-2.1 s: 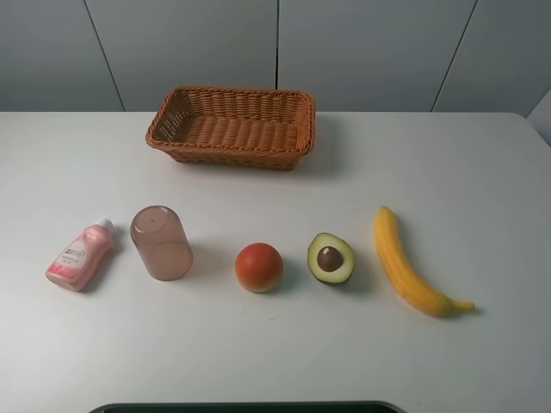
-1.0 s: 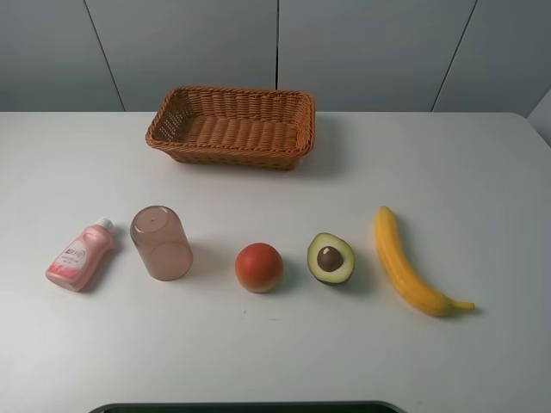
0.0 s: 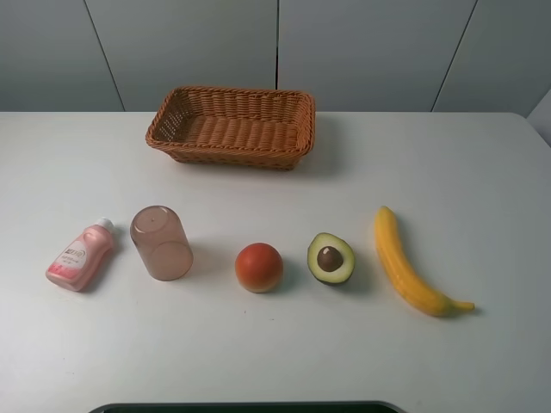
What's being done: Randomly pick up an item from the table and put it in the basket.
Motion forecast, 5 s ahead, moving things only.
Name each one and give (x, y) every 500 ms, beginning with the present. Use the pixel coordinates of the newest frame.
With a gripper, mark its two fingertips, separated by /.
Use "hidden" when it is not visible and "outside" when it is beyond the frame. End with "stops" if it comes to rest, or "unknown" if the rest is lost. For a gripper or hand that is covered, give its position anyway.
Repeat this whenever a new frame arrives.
yellow banana: (412, 273) (412, 273) (412, 273) (412, 273) (412, 273) (412, 273) (412, 273) (414, 256) (421, 219) (427, 182) (388, 40)
black robot gripper: outside outside outside (440, 224)/(434, 211) (395, 266)/(392, 255) (374, 278)/(401, 258) (372, 278)/(407, 255) (379, 259)/(406, 241) (390, 225)/(411, 205) (401, 191)/(416, 169) (362, 40)/(379, 27)

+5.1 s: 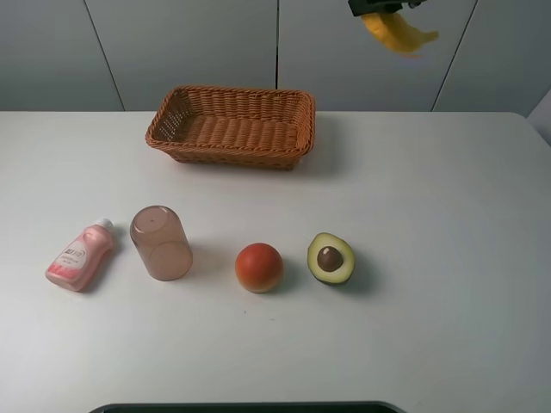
yellow banana: (381, 15) (267, 43) (240, 96) (236, 111) (240, 122) (244, 132) stops
black robot gripper: (355, 14)/(372, 2) (249, 60)/(266, 43) (224, 115)/(240, 99) (220, 130)/(236, 114) (215, 99)/(236, 91) (231, 38)/(258, 36) outside outside outside outside outside

